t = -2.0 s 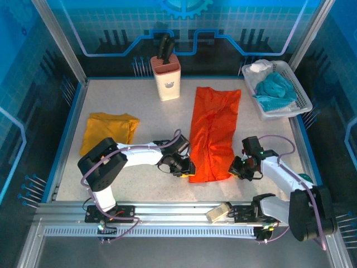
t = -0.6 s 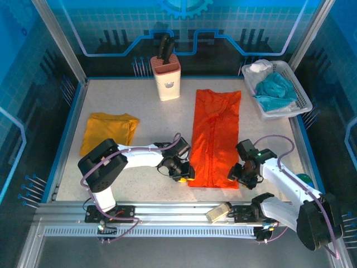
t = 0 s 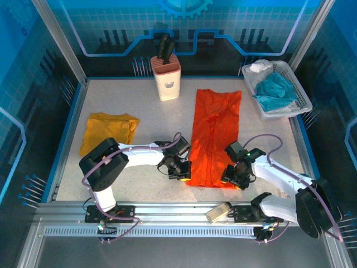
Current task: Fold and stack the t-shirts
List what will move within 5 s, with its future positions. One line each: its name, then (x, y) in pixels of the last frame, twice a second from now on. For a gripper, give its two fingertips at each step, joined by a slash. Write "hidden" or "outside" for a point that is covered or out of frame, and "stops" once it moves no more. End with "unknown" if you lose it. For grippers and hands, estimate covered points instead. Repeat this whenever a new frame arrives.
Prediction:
red-orange t-shirt: (215, 140) (214, 140) (212, 140) (211, 137) (210, 131) (210, 126) (211, 122) stops
robot's left gripper: (189, 179)/(189, 179) (182, 177)/(182, 177) (182, 178)/(182, 178) (180, 182)/(180, 182) (188, 163)/(188, 163) (192, 140)/(192, 140) (196, 127)/(196, 127) (194, 127)/(194, 127) (187, 119)/(192, 117) (183, 118)/(190, 116) (189, 120)/(198, 121)
robot's right gripper: (225, 181)/(235, 186) (224, 182)/(234, 187) (227, 186)/(231, 188) (227, 186)/(227, 186) (227, 167)/(228, 167) (227, 144)/(227, 145) (229, 134)/(230, 134) (228, 133)/(228, 133) (222, 122)/(235, 133) (226, 123)/(239, 132) (225, 129)/(238, 138)

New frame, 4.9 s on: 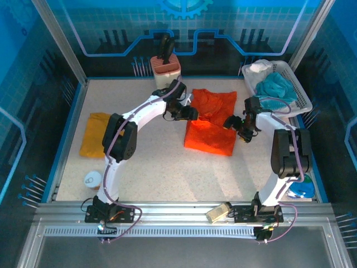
red-orange t-shirt: (211, 122) (211, 122) (211, 122) (211, 119) (209, 116) (210, 116) (209, 115) (209, 116) (206, 117) (203, 119) (200, 122)
robot's left gripper: (187, 119)/(196, 119) (191, 120)/(199, 123) (194, 122)/(197, 123) (192, 123)/(192, 123) (191, 115)/(191, 115) (190, 117)/(190, 117) (187, 116)/(191, 116) (184, 118)/(189, 117) (189, 117)/(195, 117) (185, 125)/(190, 124) (180, 139)/(183, 138)
robot's right gripper: (226, 128)/(239, 138) (226, 130)/(232, 135) (228, 132)/(229, 133) (227, 123)/(227, 123) (223, 118)/(224, 118) (223, 117)/(223, 117) (220, 118)/(226, 122) (225, 118)/(235, 124) (211, 127)/(217, 131) (208, 132)/(215, 137) (204, 138)/(212, 142)

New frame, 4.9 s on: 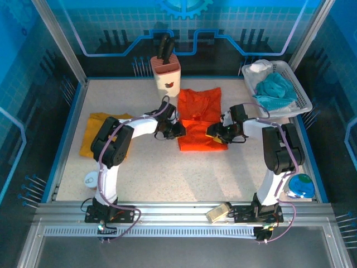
red-orange t-shirt: (201, 120) (196, 128) (191, 136) (190, 138) (190, 138) (190, 139) (190, 140) (189, 142) (187, 147) stops
robot's left gripper: (181, 136)/(184, 135) (172, 151)/(178, 150) (167, 151)/(176, 149) (163, 171)/(172, 167) (166, 170)/(173, 166) (167, 169)/(171, 167) (172, 164)/(172, 164) (172, 172)/(172, 172) (166, 180)/(170, 178) stops
robot's right gripper: (207, 135)/(213, 140) (203, 150)/(212, 154) (213, 147)/(225, 151) (213, 166)/(225, 171) (206, 165)/(216, 169) (207, 166)/(214, 169) (207, 164)/(207, 164) (211, 169)/(212, 169) (211, 163)/(223, 166) (207, 155)/(215, 157) (207, 152)/(207, 152)

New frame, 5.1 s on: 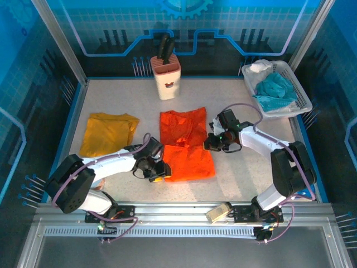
robot's left gripper: (161, 179)/(169, 176) (157, 171)/(165, 169) stops
robot's right gripper: (205, 148)/(205, 148) (200, 143)/(200, 143) (192, 151)/(193, 151) (193, 152)/(199, 151) (194, 157)/(200, 155) (195, 158)/(203, 155) (196, 152)/(212, 149) (197, 158)/(210, 159) (196, 156)/(204, 156) (196, 159)/(203, 158) (197, 154)/(198, 154)

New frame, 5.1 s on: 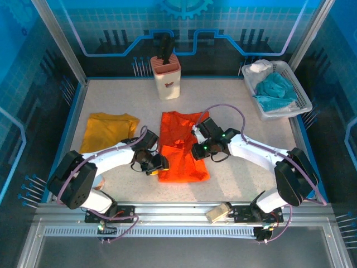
red-orange t-shirt: (184, 147) (183, 147) (183, 147) (182, 147) (183, 146) (183, 144) (184, 138) (185, 136) stops
robot's left gripper: (159, 172)/(167, 169) (152, 154)/(161, 151) (160, 144)/(167, 144) (164, 145)/(165, 145) (162, 143)/(162, 143) (161, 138)/(161, 138) (162, 137)/(162, 137) (158, 133)/(163, 132) (166, 141)/(173, 140) (172, 153)/(178, 151) (171, 152)/(177, 151)
robot's right gripper: (194, 154)/(195, 154) (191, 148)/(191, 148) (192, 147)/(192, 147) (195, 147)/(195, 147) (199, 150)/(200, 150) (198, 143)/(199, 143) (198, 138)/(198, 138) (201, 136)/(204, 138) (199, 128)/(210, 131) (199, 153)/(208, 156) (195, 154)/(204, 157)

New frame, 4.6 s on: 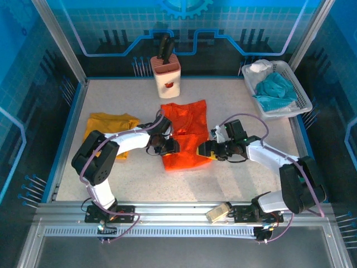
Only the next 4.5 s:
red-orange t-shirt: (185, 136) (185, 135) (185, 135) (185, 135) (185, 135) (185, 135) (186, 135) (188, 149) (185, 146) (184, 142)
robot's left gripper: (172, 153)/(178, 152) (171, 152)/(177, 151) (167, 145)/(175, 144) (156, 167)/(165, 164) (162, 167)/(169, 162) (166, 165)/(169, 163) (169, 163)/(169, 163) (172, 181)/(172, 181) (167, 163)/(167, 163) (165, 149)/(165, 149)
robot's right gripper: (198, 153)/(207, 156) (194, 153)/(203, 155) (196, 149)/(207, 152) (208, 155)/(218, 159) (204, 159)/(213, 163) (201, 158)/(207, 160) (207, 161)/(207, 161) (212, 174)/(212, 174) (209, 154)/(210, 154) (204, 147)/(204, 147)

